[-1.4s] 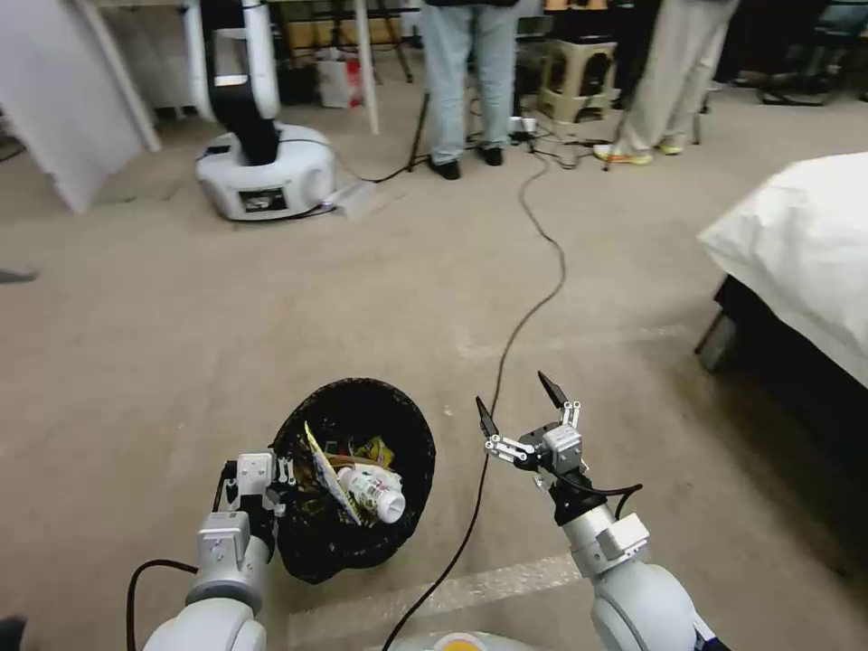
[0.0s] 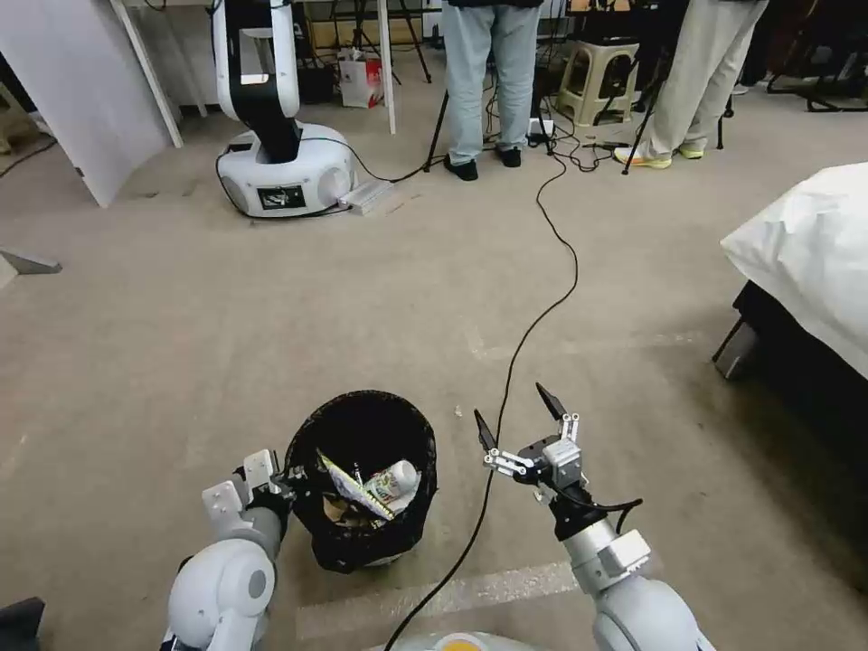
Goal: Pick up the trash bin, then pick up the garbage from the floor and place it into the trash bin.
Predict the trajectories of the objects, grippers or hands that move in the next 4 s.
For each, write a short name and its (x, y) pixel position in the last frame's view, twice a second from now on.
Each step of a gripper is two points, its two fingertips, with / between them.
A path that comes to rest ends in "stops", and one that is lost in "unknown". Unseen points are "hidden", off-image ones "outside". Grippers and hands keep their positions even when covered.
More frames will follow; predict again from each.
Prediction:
robot's left gripper: (302, 466)/(303, 466) (290, 459)/(315, 447) (265, 430)/(320, 411) (255, 434)/(324, 432) stops
robot's right gripper: (537, 388)/(477, 414) (528, 395)/(470, 423) (521, 402)/(463, 432) (532, 396)/(471, 419) (547, 387)/(483, 401) stops

